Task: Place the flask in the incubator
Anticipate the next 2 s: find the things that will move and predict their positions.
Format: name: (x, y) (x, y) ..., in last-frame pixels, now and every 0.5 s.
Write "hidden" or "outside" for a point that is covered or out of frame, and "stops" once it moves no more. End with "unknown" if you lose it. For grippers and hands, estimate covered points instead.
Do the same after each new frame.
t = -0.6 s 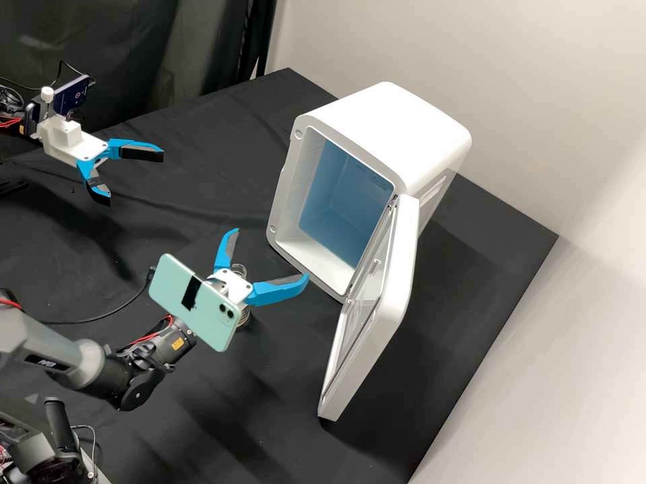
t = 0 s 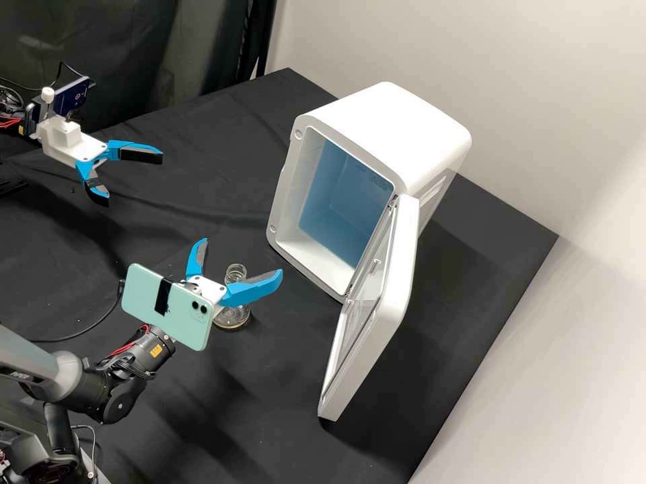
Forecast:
robot's right gripper: (240, 281) (211, 279) (219, 305) (228, 311) (237, 305)

